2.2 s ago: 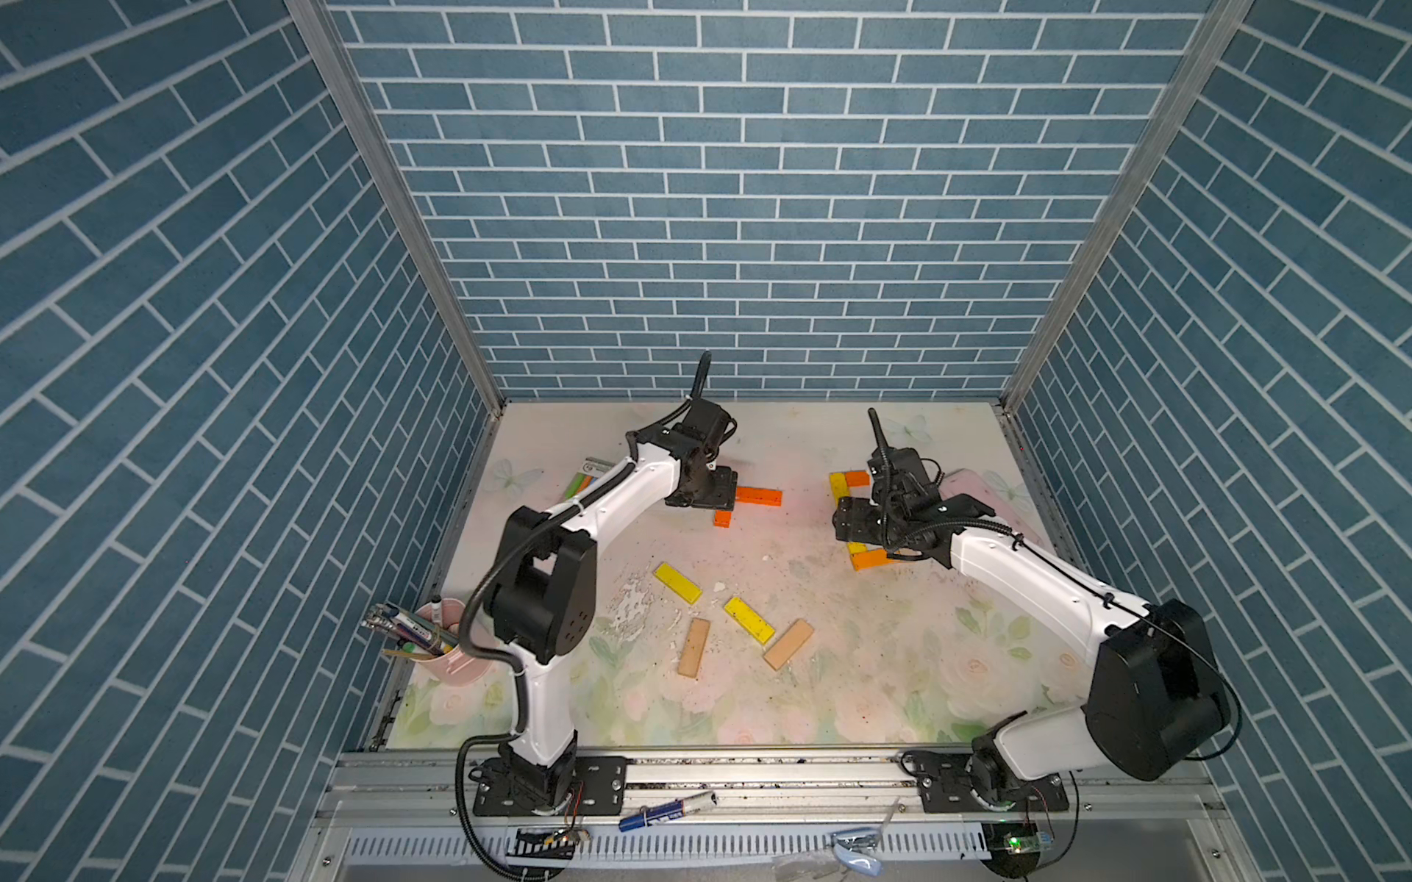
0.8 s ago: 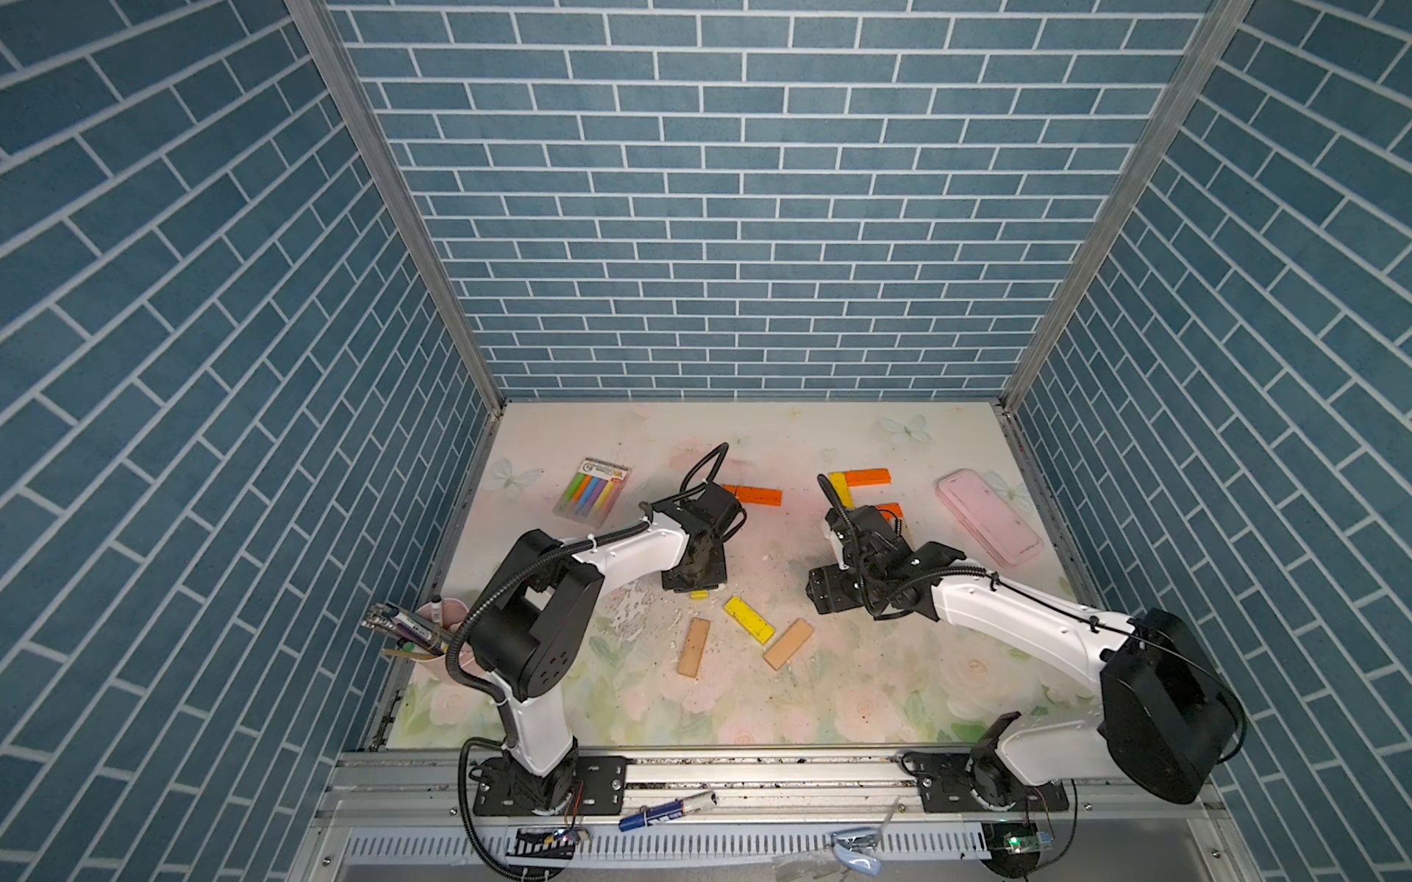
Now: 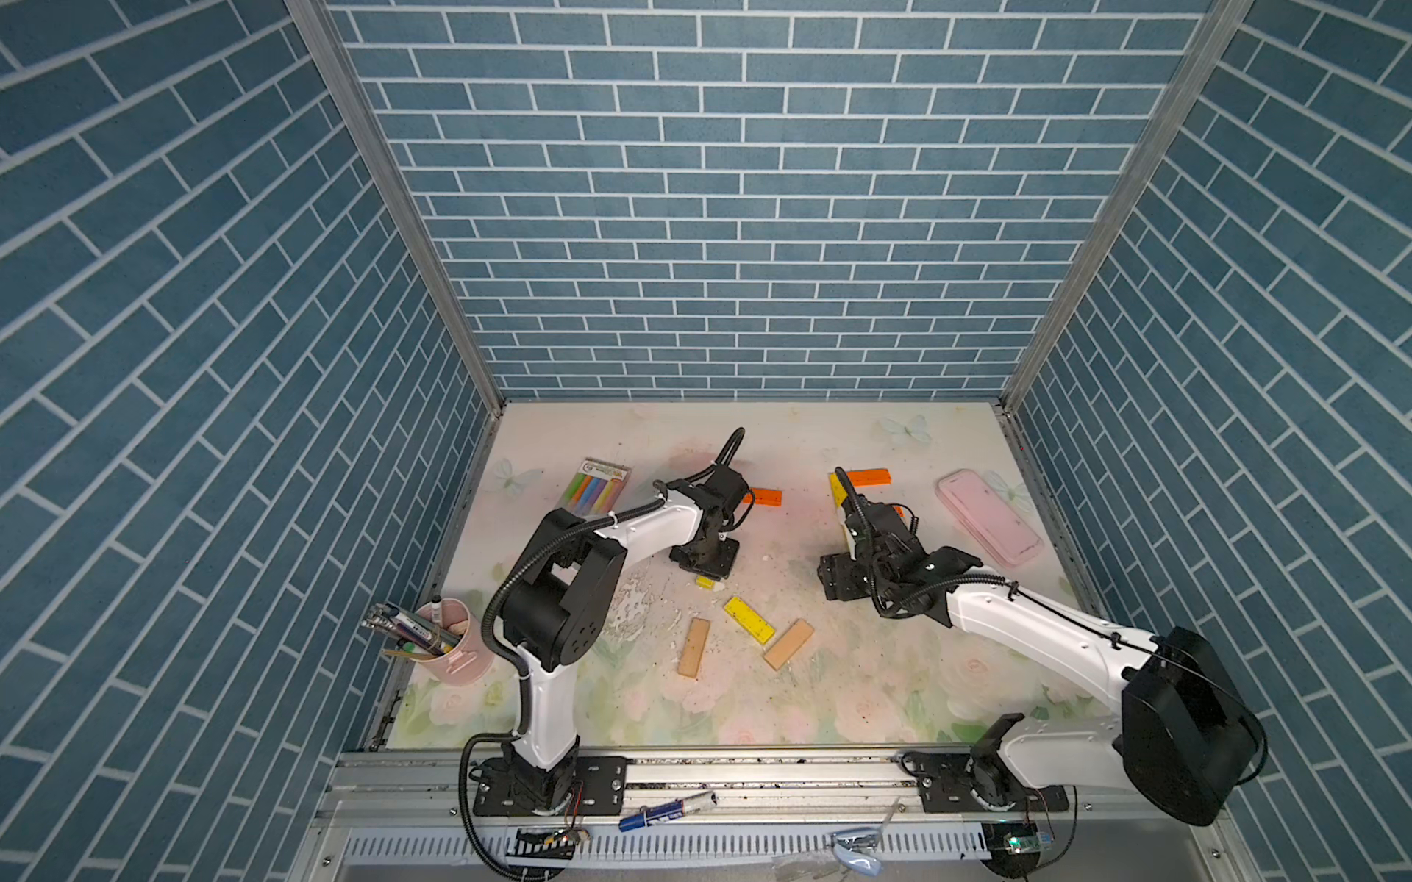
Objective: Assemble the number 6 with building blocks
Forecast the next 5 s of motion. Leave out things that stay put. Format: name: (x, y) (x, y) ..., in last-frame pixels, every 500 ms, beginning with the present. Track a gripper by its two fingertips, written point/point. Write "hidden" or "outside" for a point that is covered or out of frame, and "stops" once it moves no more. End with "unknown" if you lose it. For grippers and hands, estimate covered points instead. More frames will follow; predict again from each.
robot's left gripper: (703, 569)/(717, 574) (706, 564)/(720, 568) (705, 557)/(719, 561) (705, 555)/(719, 558) (704, 553)/(718, 556) (705, 553)/(720, 555) (705, 553)/(721, 555) (693, 519)/(728, 519) (651, 565)/(689, 565) (634, 588)/(678, 582) (641, 592)/(684, 587)
robot's right gripper: (820, 572)/(860, 565) (822, 567)/(861, 561) (823, 567)/(862, 562) (823, 567)/(862, 562) (822, 567)/(862, 562) (822, 567)/(861, 562) (822, 568)/(861, 563) (823, 572)/(862, 565) (778, 573)/(813, 556) (751, 614)/(776, 589) (743, 632)/(764, 606)

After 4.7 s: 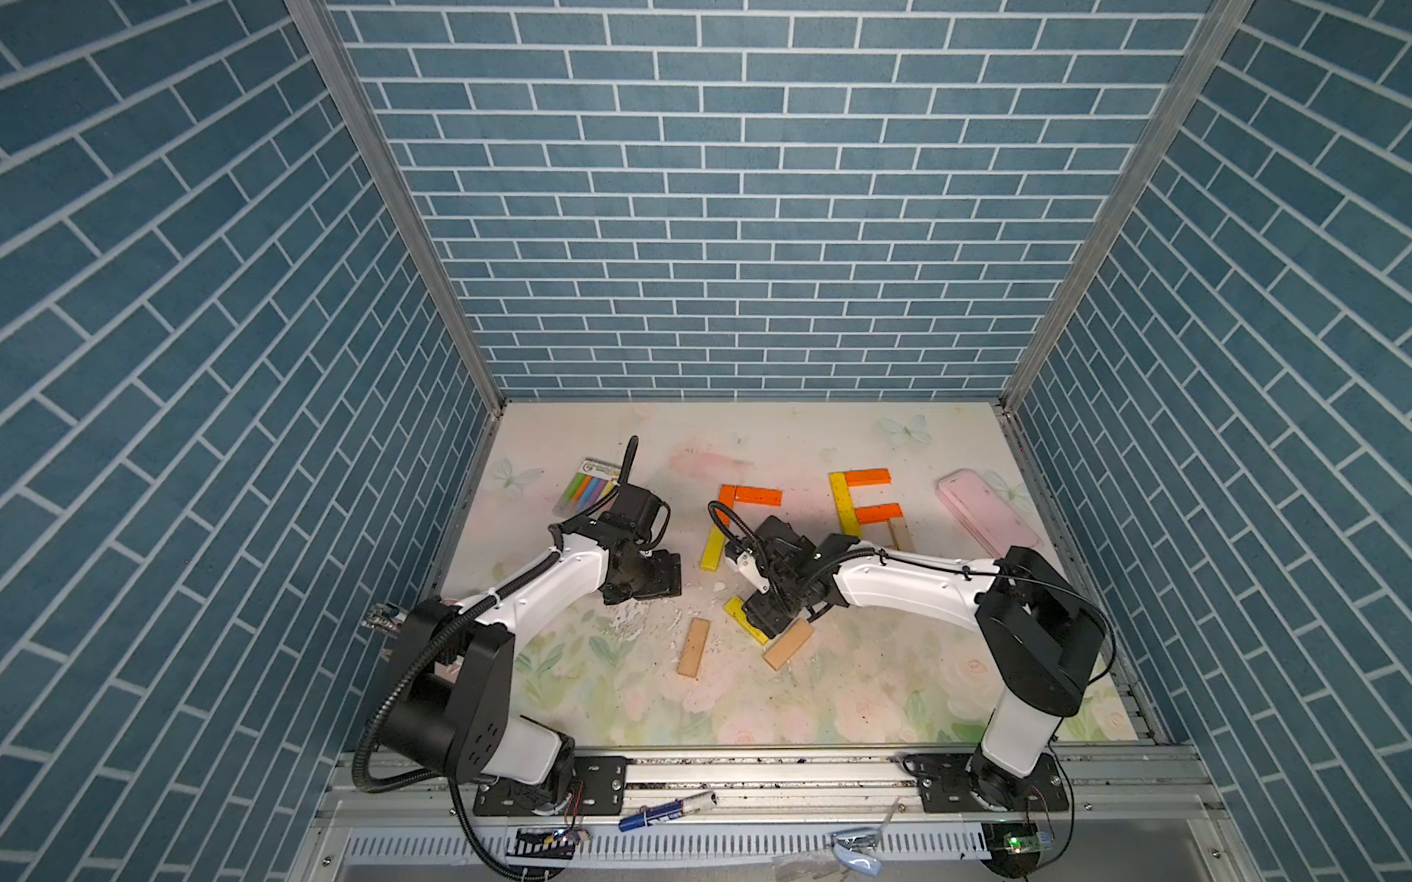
yellow block: (750, 620) (750, 620) (750, 620) (771, 585) (782, 572) (786, 571) (787, 573) (788, 573) (780, 566) (773, 571) (768, 558)
robot's left gripper: (635, 593)/(679, 587) (645, 596)/(688, 592) (654, 594)/(696, 592) (664, 583)/(706, 583) (667, 578)/(708, 579) (668, 577)/(709, 577) (671, 574)/(711, 574) (666, 572)/(707, 572) (640, 558)/(684, 557) (634, 554)/(678, 556) (631, 551)/(674, 551)
robot's right gripper: (750, 623)/(773, 597) (744, 633)/(763, 610) (749, 627)/(758, 616) (766, 596)/(776, 586) (780, 586)/(791, 577) (783, 584)/(795, 575) (786, 587)/(797, 578) (788, 589)/(799, 580) (780, 574)/(787, 562) (775, 577)/(779, 564) (770, 565)/(772, 552)

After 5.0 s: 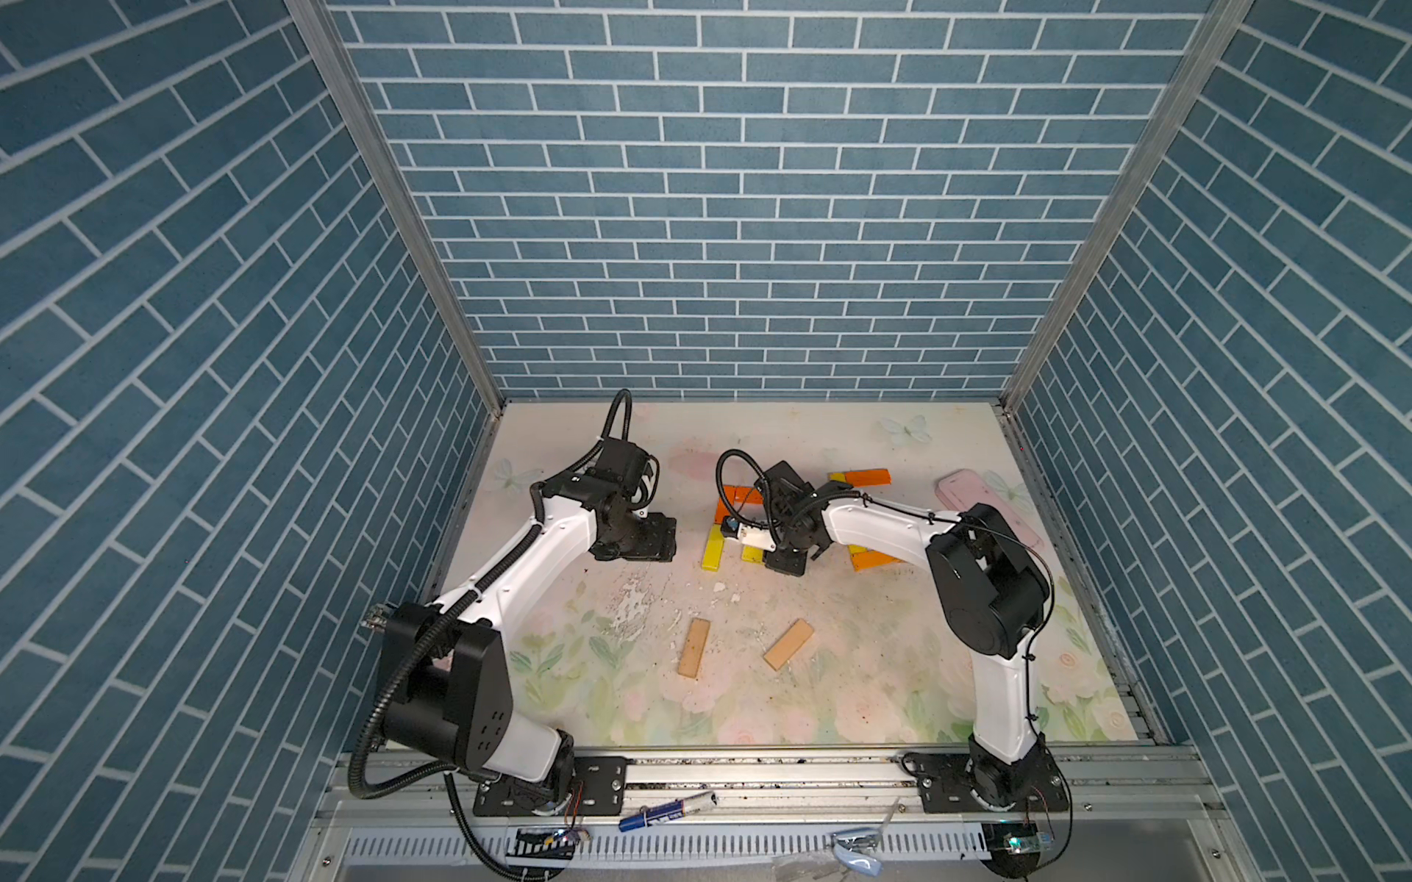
robot's right gripper: (770, 565)/(772, 552) (759, 560)/(761, 546) (758, 556)/(760, 543) (754, 552)/(756, 540) (753, 551)/(755, 538) (754, 551)/(756, 538) (753, 551)/(756, 538) (753, 555)/(758, 536) (748, 537)/(757, 512) (799, 509)/(825, 501) (796, 577)/(823, 585)

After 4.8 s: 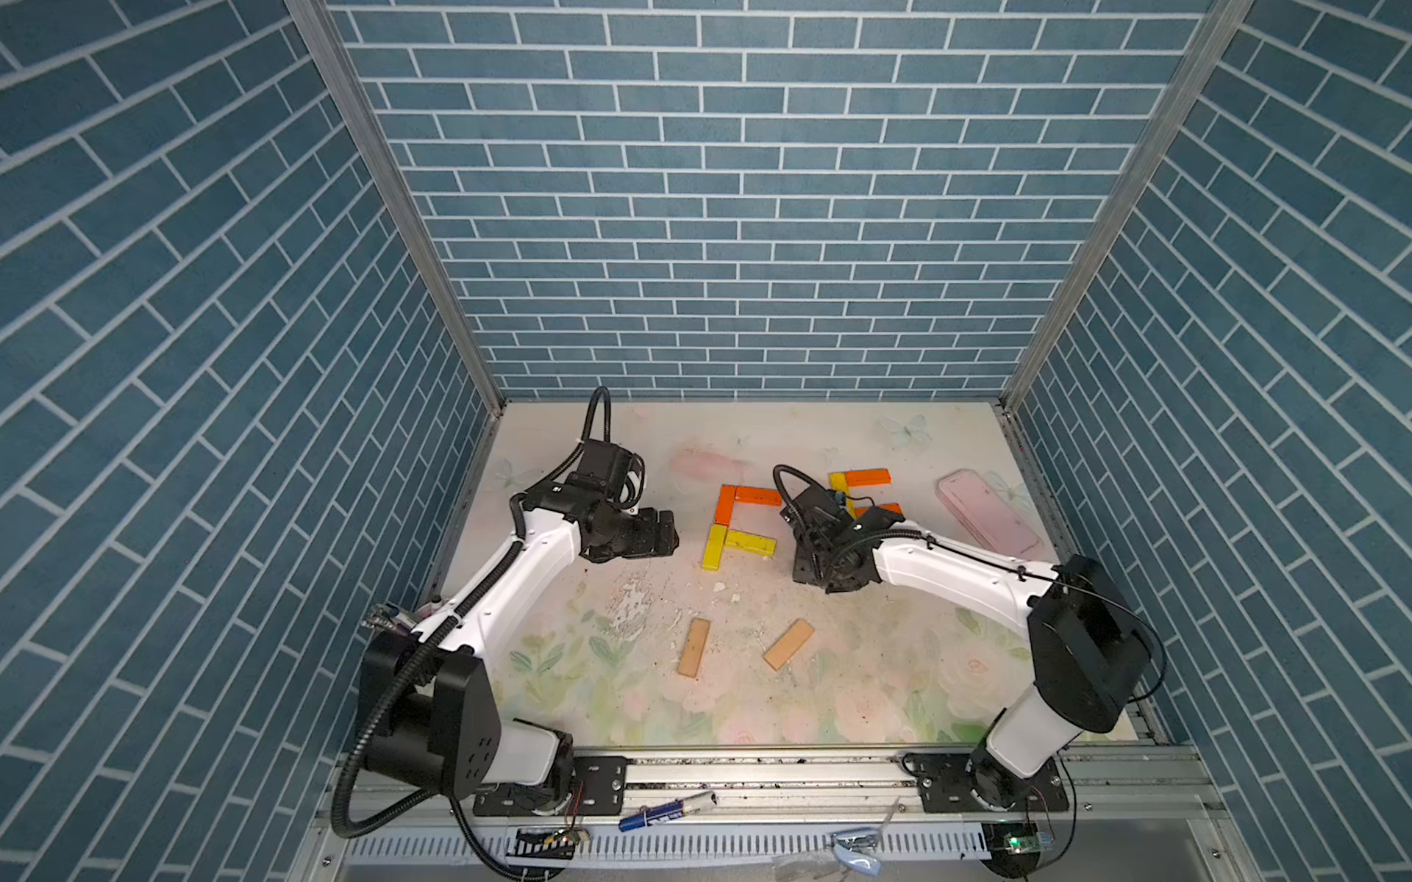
plain wooden block: (788, 642) (788, 642) (787, 641) (775, 625) (766, 610) (767, 597) (768, 589) (768, 589) hidden hidden hidden
robot's left gripper: (630, 548)/(677, 543) (632, 546)/(679, 540) (631, 546)/(679, 540) (631, 545)/(678, 539) (630, 543)/(678, 536) (628, 543)/(675, 537) (658, 560)/(702, 563) (723, 599)/(759, 610) (748, 593)/(777, 601) stops
robot's right gripper: (803, 566)/(829, 571) (788, 596)/(815, 611) (782, 628)/(807, 646) (778, 635)/(791, 645) (766, 604)/(781, 608) (754, 582)/(780, 588) (821, 528)/(844, 534) (891, 550)/(914, 557) (885, 544)/(906, 550) stops

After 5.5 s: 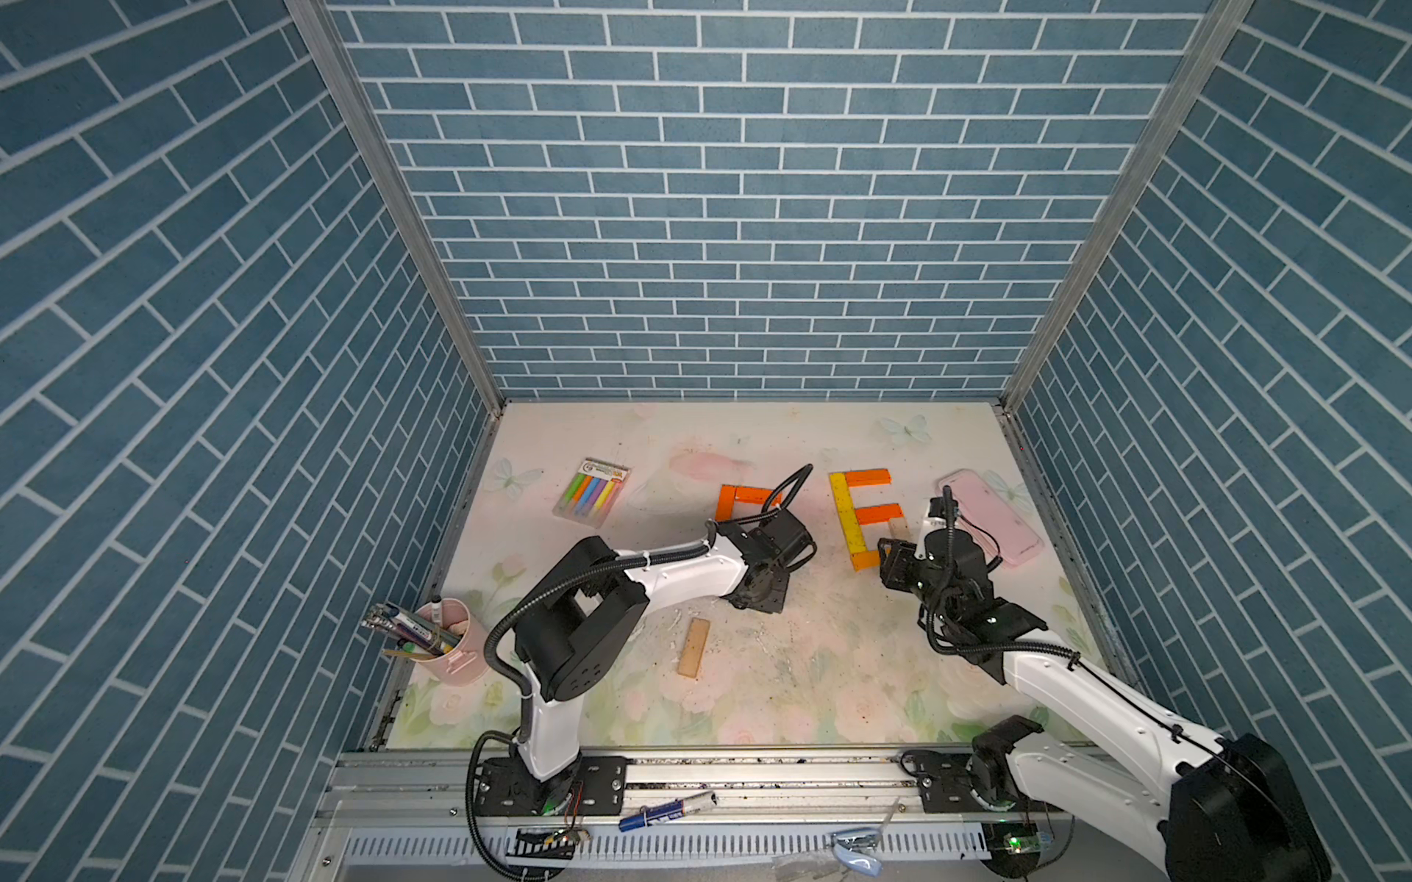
robot's left gripper: (750, 594)/(766, 598) (749, 592)/(765, 596) (752, 588)/(767, 592) (751, 588)/(766, 591) (750, 587)/(765, 590) (750, 585)/(766, 589) (749, 583)/(768, 587) (715, 564)/(755, 570) (667, 632)/(708, 640) (683, 649)/(709, 655) (690, 651)/(707, 650)
robot's right gripper: (881, 542)/(902, 547) (880, 543)/(900, 548) (879, 543)/(899, 548) (879, 543)/(899, 548) (878, 543)/(898, 548) (878, 543)/(897, 548) (877, 543)/(897, 548) (872, 547)/(894, 551) (841, 564)/(863, 566) stops

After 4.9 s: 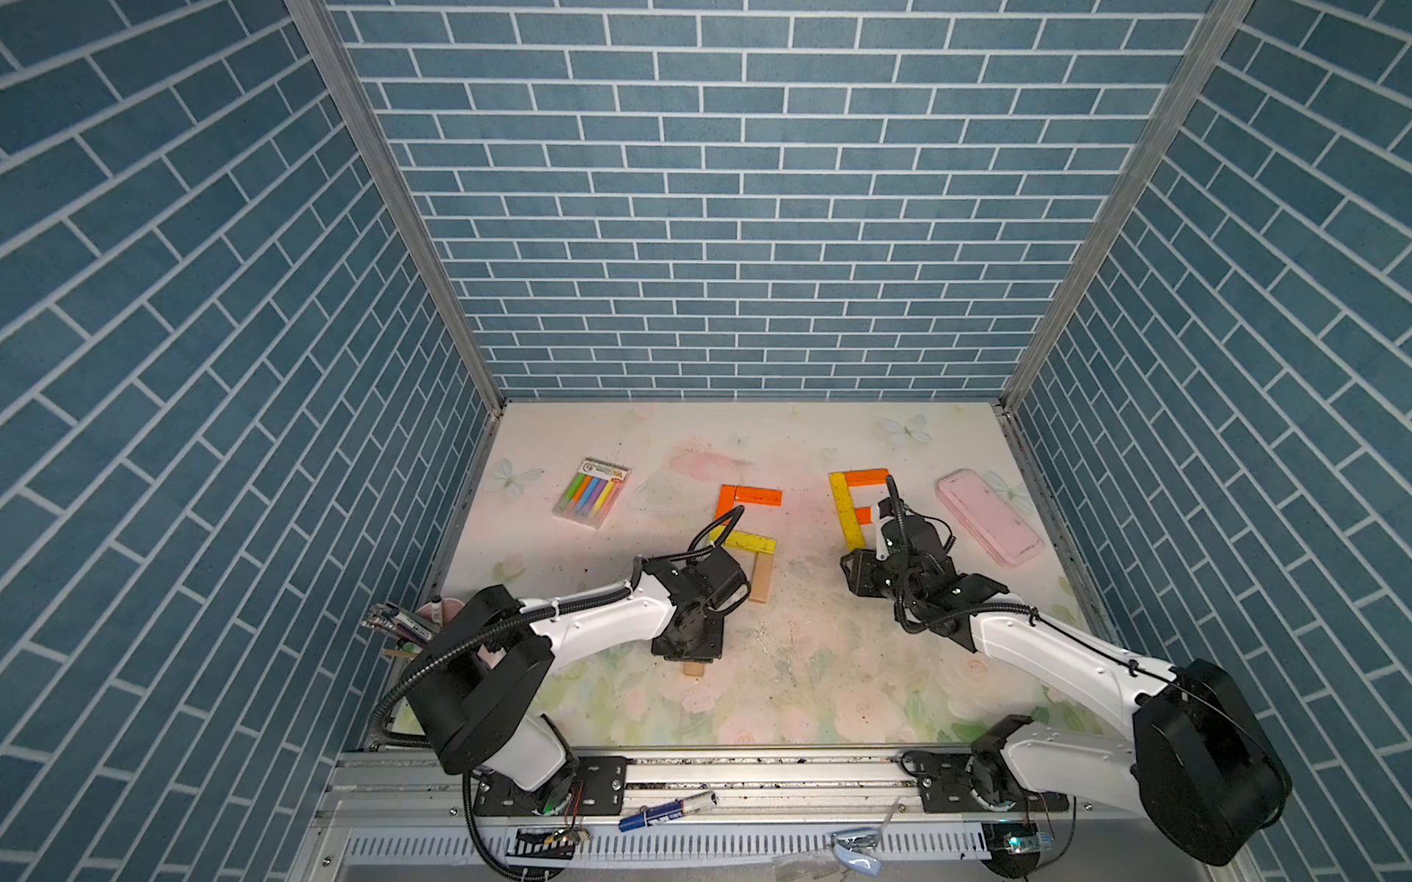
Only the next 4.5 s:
plain wooden block: (695, 646) (707, 622) (717, 602) (717, 602) (717, 602) (717, 602) (717, 602) (717, 602) hidden hidden
robot's left gripper: (688, 652)/(705, 653) (701, 626)/(716, 618) (713, 611)/(726, 596) (705, 591)/(732, 557) (636, 554)/(690, 535) (597, 536)/(656, 542) (558, 533)/(620, 530) (542, 533)/(604, 524) stops
robot's right gripper: (842, 561)/(863, 563) (848, 554)/(868, 556) (856, 553)/(877, 555) (862, 548)/(885, 548) (773, 514)/(805, 508) (732, 554)/(763, 539) (713, 582)/(738, 562) (710, 600)/(730, 580) (707, 617)/(725, 596) (709, 615)/(718, 602)

